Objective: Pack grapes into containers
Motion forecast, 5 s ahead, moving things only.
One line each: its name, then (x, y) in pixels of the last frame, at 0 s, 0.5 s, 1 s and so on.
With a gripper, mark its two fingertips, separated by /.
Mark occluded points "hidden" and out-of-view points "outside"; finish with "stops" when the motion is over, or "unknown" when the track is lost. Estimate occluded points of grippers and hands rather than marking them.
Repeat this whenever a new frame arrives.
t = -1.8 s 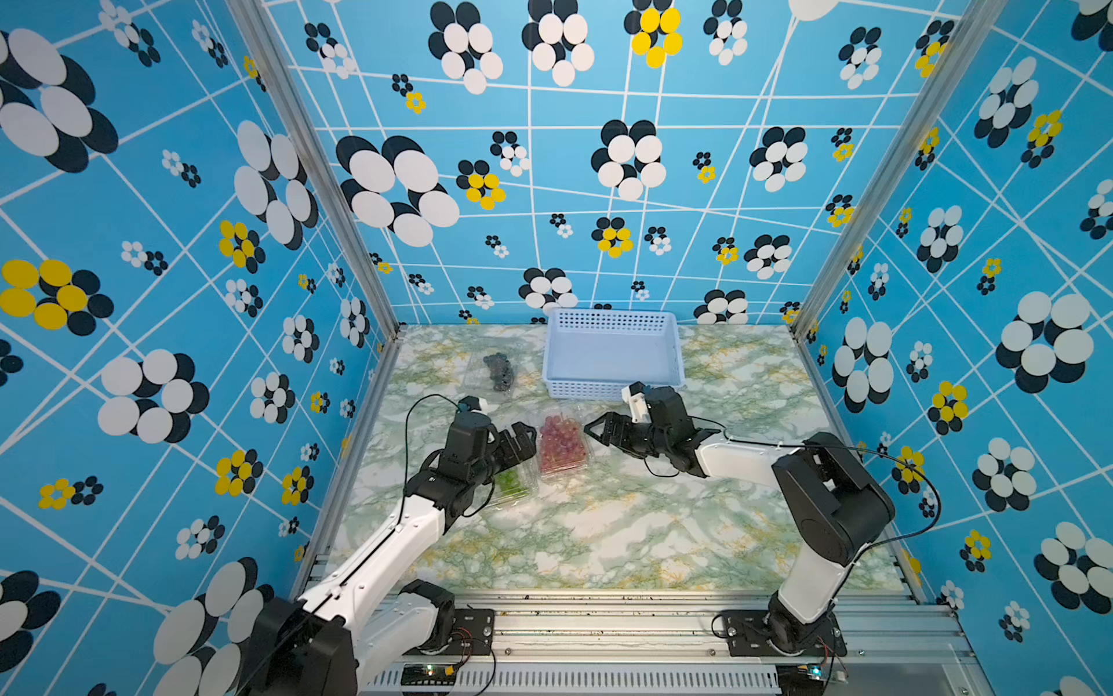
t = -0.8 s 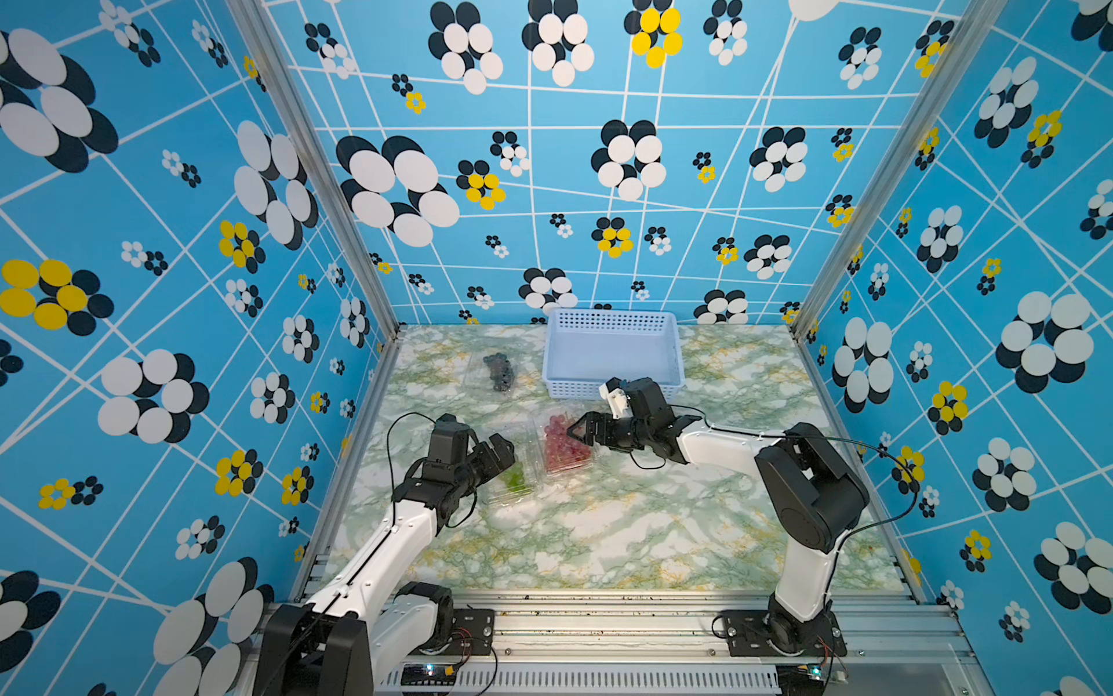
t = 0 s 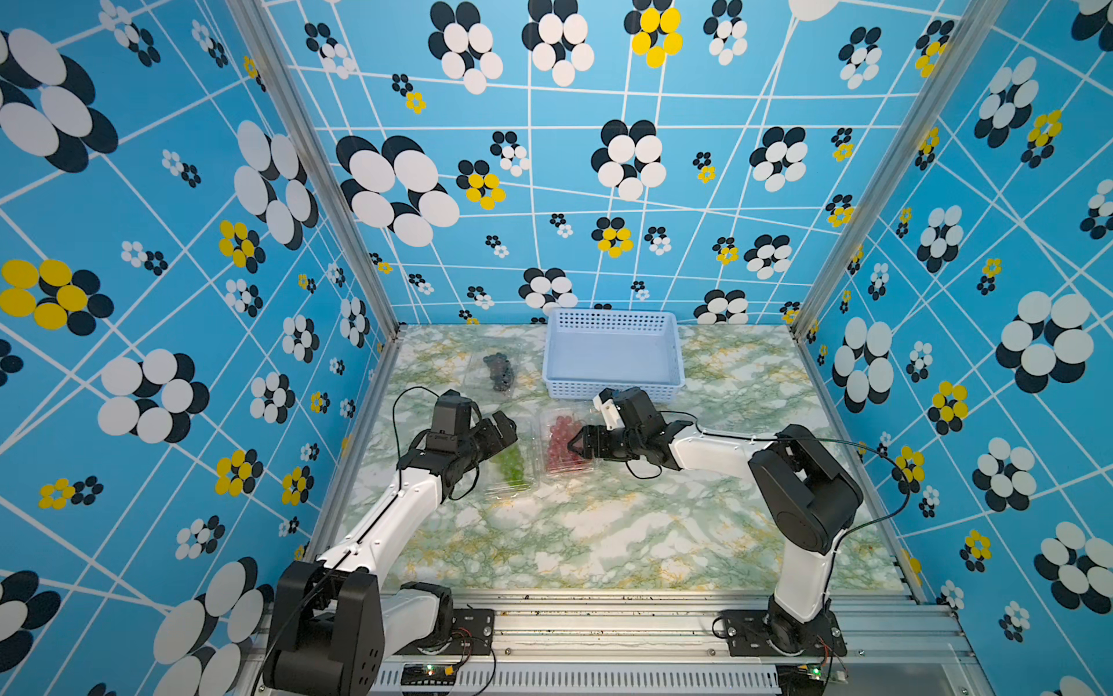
robot's left gripper: (482, 442)/(514, 422) (476, 441)/(509, 421) (481, 435)/(516, 418) (534, 436)/(569, 424) (544, 436)/(579, 425) stops
robot's right gripper: (569, 447)/(593, 449) (560, 456)/(584, 461) (555, 460)/(583, 465) (588, 420)/(614, 430) (582, 417)/(599, 429) (581, 416)/(592, 427) (579, 417)/(588, 426) (579, 418)/(586, 427) (579, 418)/(587, 426) (578, 410)/(585, 418) (570, 406)/(577, 413)

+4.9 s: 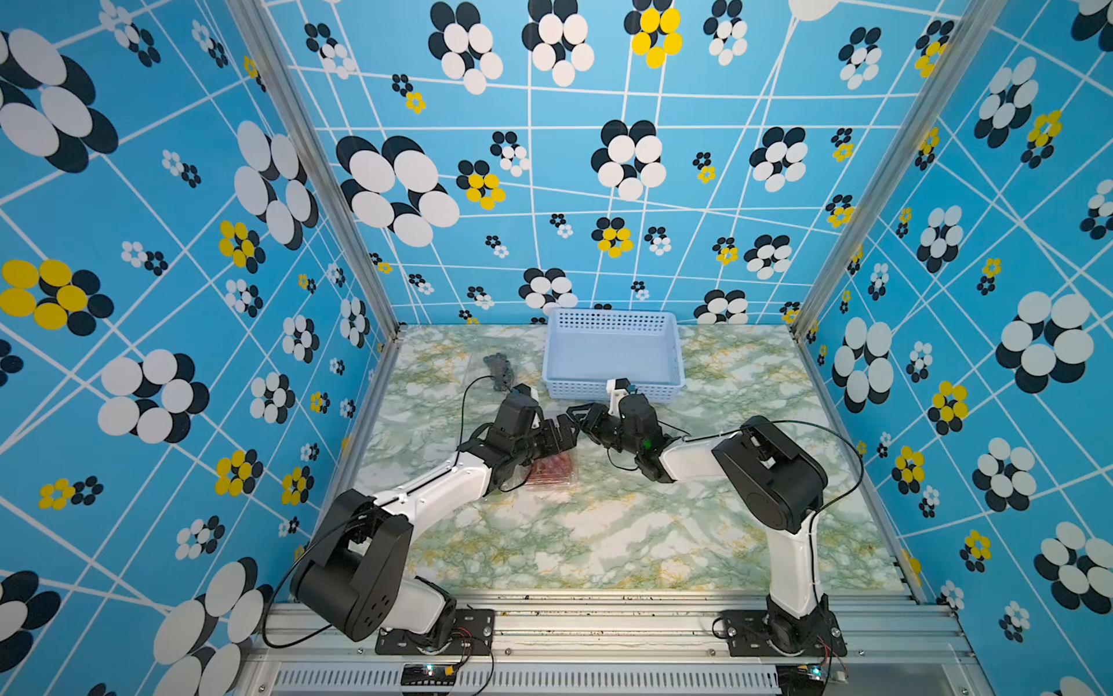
robot's right gripper: (573, 403)/(580, 411) (568, 410)/(575, 417) (574, 413)/(581, 419) (569, 412)/(575, 417) (568, 413)/(572, 416) (573, 417)/(574, 418) (574, 431)/(577, 433) (576, 407)/(585, 414) (569, 417)/(577, 423) stops

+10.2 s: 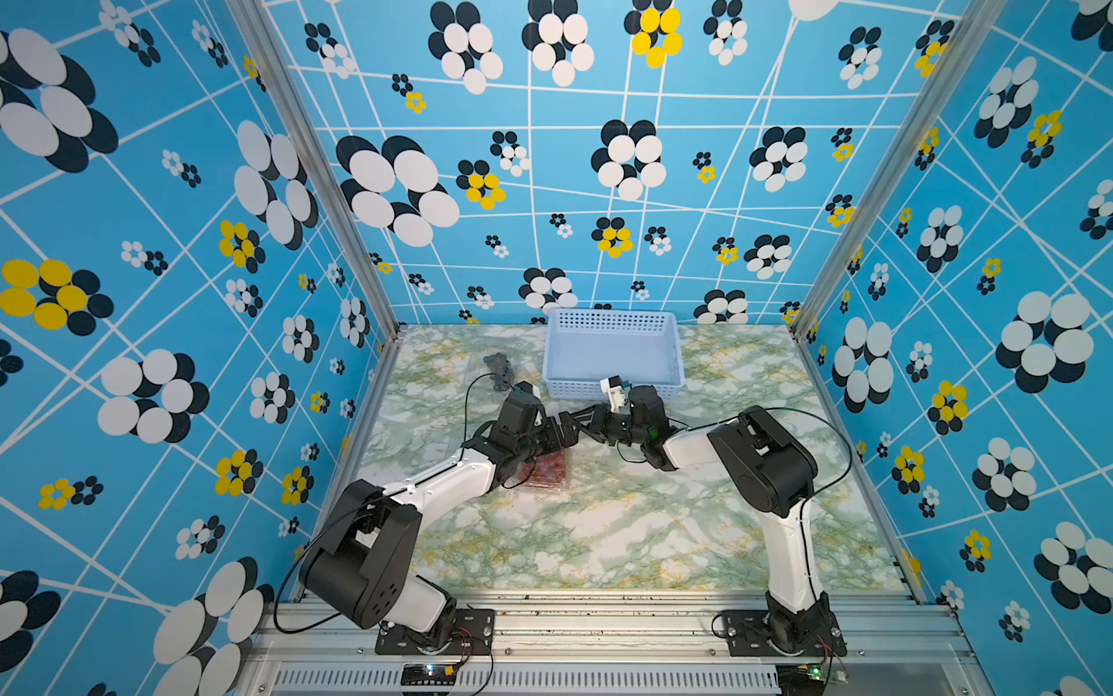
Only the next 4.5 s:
clear container of red grapes: (544, 459) (544, 459) (544, 459) (544, 459) (543, 456) (541, 456) (555, 456) (581, 453) stops
clear container of green grapes: hidden hidden hidden hidden (478, 468) (476, 466) (496, 458) (513, 445) stops
robot's left gripper: (546, 434)/(580, 424) (546, 434)/(580, 424) (546, 434)/(579, 424) (545, 435)/(578, 424) (531, 423)/(567, 415) (429, 437)/(464, 412) (464, 456)/(497, 435) (458, 435)/(498, 419) (391, 454)/(433, 432) (427, 432)/(468, 424)
robot's right gripper: (568, 417)/(572, 421) (569, 420)/(572, 423) (569, 421)/(571, 423) (567, 421)/(568, 422) (569, 415)/(577, 421) (575, 404)/(598, 414) (598, 415)/(626, 422) (677, 407)/(721, 414) (735, 408)/(782, 415) (745, 425)/(789, 436)

